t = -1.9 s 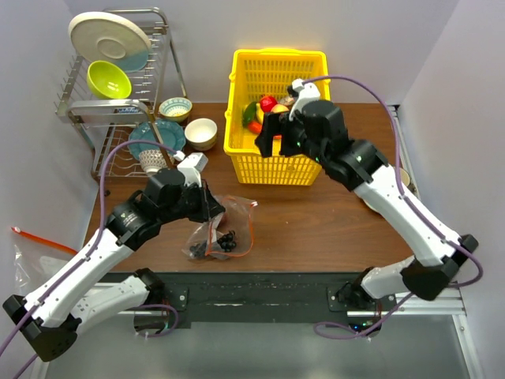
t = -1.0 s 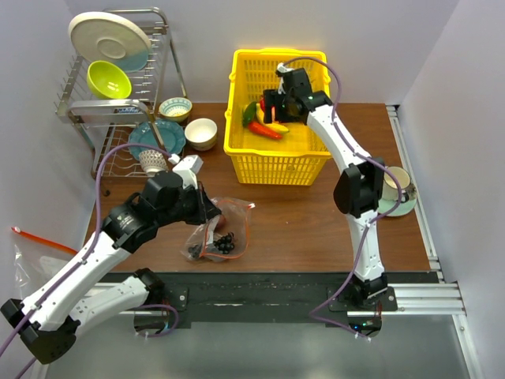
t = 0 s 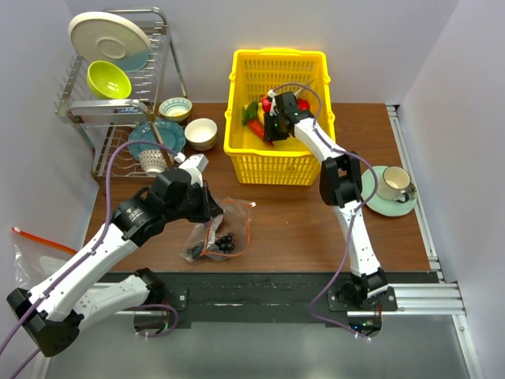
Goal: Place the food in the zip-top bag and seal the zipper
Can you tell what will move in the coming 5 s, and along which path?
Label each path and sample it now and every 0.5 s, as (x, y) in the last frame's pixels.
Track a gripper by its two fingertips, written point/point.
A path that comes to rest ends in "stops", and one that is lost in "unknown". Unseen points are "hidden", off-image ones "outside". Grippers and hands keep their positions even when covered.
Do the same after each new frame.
orange carrot with green leaves: (257, 129) (258, 126) (259, 124) (250, 159) (239, 202) (227, 211) (223, 216) (217, 229) stops
robot's right gripper: (266, 140)/(271, 139) (269, 128)/(270, 128) (275, 135)/(276, 135) (263, 188)/(264, 187) (256, 222)/(257, 222) (237, 233)/(237, 232) (223, 224)/(231, 217) (230, 223)/(242, 214) (251, 193)/(262, 185) (266, 132)/(280, 127) (275, 114)/(289, 111)

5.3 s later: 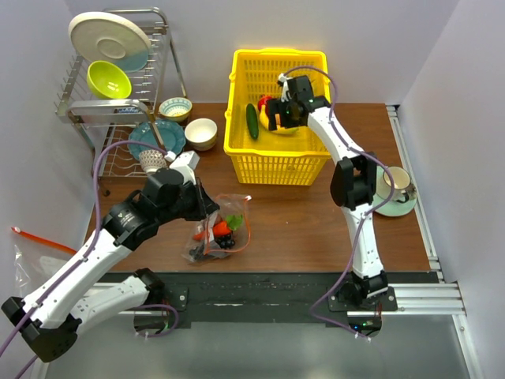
orange carrot with green leaves: (219, 229) (219, 229) (219, 229) (219, 229) (219, 229) (218, 229) (218, 229) (219, 229) (215, 231) (212, 232) (204, 236)
yellow banana: (275, 124) (268, 124) (268, 124) (269, 127) (269, 132) (263, 99) (255, 133) (239, 193) (229, 203) (221, 207) (226, 224)
peach: (279, 115) hidden hidden hidden hidden (278, 126) stops
robot's right gripper: (270, 128)/(290, 124) (267, 127)/(287, 120) (265, 124)/(285, 115) (262, 131)/(280, 123) (264, 142)/(270, 139) (261, 117)/(268, 114) (264, 134)/(271, 130) (246, 219)/(248, 211) (223, 238)/(226, 231) (213, 226)/(217, 220) (206, 230)/(218, 217)

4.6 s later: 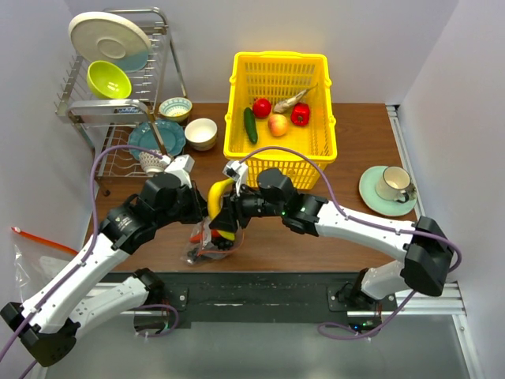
clear zip-top bag with orange zipper: (215, 232) (217, 232) (220, 231) (223, 229) (237, 223) (241, 220) (225, 223) (215, 226) stops
orange carrot with green leaves: (211, 233) (204, 236) (205, 234) (212, 233) (246, 226) (260, 222) (236, 224) (221, 226) stops
yellow banana: (219, 208) (224, 229) (213, 240) (218, 239) (243, 239) (247, 239) (216, 240) (195, 240) stops
bunch of dark grapes: (210, 249) (205, 253) (204, 253) (211, 251) (247, 241) (259, 235) (227, 235) (206, 235) stops
robot's right gripper: (210, 225)/(215, 218) (208, 230)/(220, 216) (229, 225)/(243, 211) (246, 234)/(255, 229) (247, 213)/(247, 213) (250, 210)/(250, 210) (239, 208)/(255, 199) (266, 144)/(283, 140) (263, 125)/(281, 124) (250, 132)/(270, 134) (248, 119)/(259, 122)

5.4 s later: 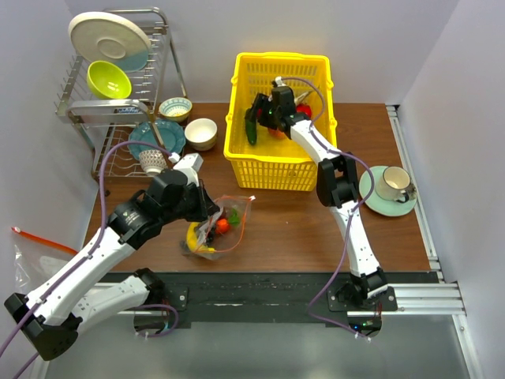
clear zip-top bag with orange zipper: (216, 227) (215, 227) (212, 228) (215, 222) (218, 217) (215, 219) (218, 217) (217, 218) stops
orange carrot with green leaves: (223, 226) (222, 226) (221, 228) (226, 221) (227, 216) (224, 219) (227, 217) (224, 218) (222, 219) stops
yellow banana: (196, 239) (195, 240) (195, 240) (204, 238) (206, 236) (200, 239) (208, 241) (207, 242) stops
peach: (278, 129) hidden (281, 128) (283, 131) (285, 133) (286, 133) (286, 132) (284, 124) (283, 116) (270, 134) (230, 213)
green cucumber: (251, 126) (251, 127) (250, 128) (252, 132) (255, 137) stops
yellow plastic basket: (281, 122) (281, 122) (281, 122) (286, 125) (292, 129) stops
robot's left gripper: (218, 208)/(218, 208) (218, 208)/(218, 208) (208, 206)/(208, 206) (201, 204)/(201, 204) (201, 197)/(201, 197) (200, 197)/(200, 197) (201, 197)/(201, 197) (201, 197)/(201, 197) (202, 200)/(202, 200) stops
robot's right gripper: (245, 118)/(259, 123) (251, 142)/(268, 145) (269, 148)/(290, 148) (292, 157)/(315, 153) (313, 162)/(339, 160) (292, 138)/(319, 136) (276, 134)/(300, 132) (279, 134)/(299, 132) (278, 125)/(299, 123) (267, 135)/(285, 128) (230, 224)/(239, 210)

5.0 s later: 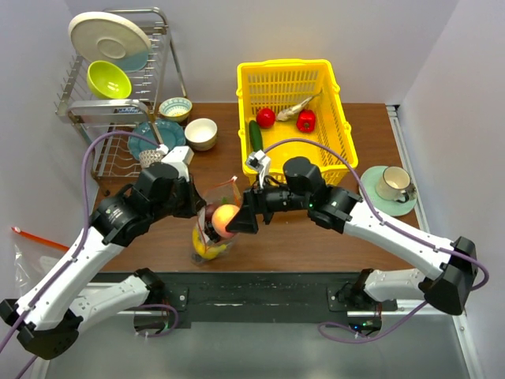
clear zip-top bag with orange zipper: (216, 222) (220, 222) (220, 224) (219, 225) (219, 227) (219, 227) (219, 227) (218, 227) (215, 230) stops
peach: (226, 220) (225, 228) (223, 233) (223, 235) (223, 235) (224, 235) (223, 235) (223, 236) (220, 239) stops
green cucumber: (256, 138) (256, 138) (256, 138) (256, 138) (256, 138) (256, 138) (256, 138) (255, 137) (265, 94) (254, 142) (223, 207)
robot's left gripper: (205, 202)/(205, 202) (207, 204)/(207, 204) (204, 205)/(204, 205) (204, 206)/(204, 206) (206, 210)/(206, 210) (207, 210)/(207, 210) (206, 210)/(206, 210) (204, 210)/(204, 210) (200, 212)/(200, 212) stops
robot's right gripper: (228, 226)/(237, 213) (220, 214)/(237, 202) (235, 182)/(260, 168) (268, 130)/(294, 129) (261, 123)/(280, 130) (254, 133)/(269, 140) (253, 133)/(264, 139) (253, 134)/(259, 138) (263, 90)/(270, 93) (256, 137)/(263, 135) (222, 220)/(226, 213)

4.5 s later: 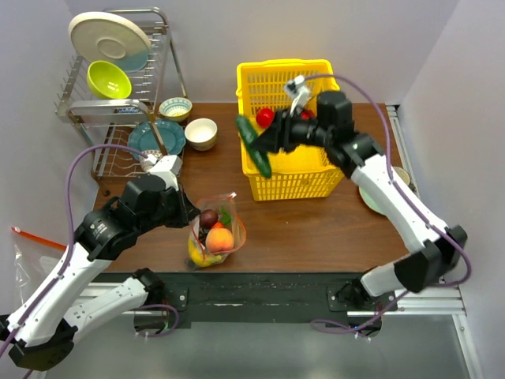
green cucumber: (253, 146) (221, 213) (209, 212) (206, 218) (207, 222) (208, 223) (209, 223) (209, 220) stops
gray toy fish: (297, 108) (297, 108) (297, 108) (297, 108) hidden hidden hidden (297, 108) (297, 108) (298, 103) (304, 88)
dark purple round fruit: (208, 219) (208, 219) hidden hidden hidden hidden (218, 216) stops
robot's left gripper: (199, 211)/(199, 211) (198, 211)/(198, 211) (197, 211)/(197, 211) (198, 211)/(198, 211) (198, 211)/(198, 211) (197, 211)/(197, 211) (198, 209)/(198, 209) (203, 207)/(203, 207) (207, 204)/(207, 204) stops
robot's right gripper: (253, 143)/(260, 141) (220, 223)/(224, 215) (208, 212)/(215, 206) (201, 213)/(215, 201) (215, 207)/(233, 192) (256, 163)/(286, 153) (276, 119)/(304, 121) (281, 95)/(304, 106) (293, 100)/(313, 111) (302, 101)/(304, 102) (306, 79)/(307, 79)

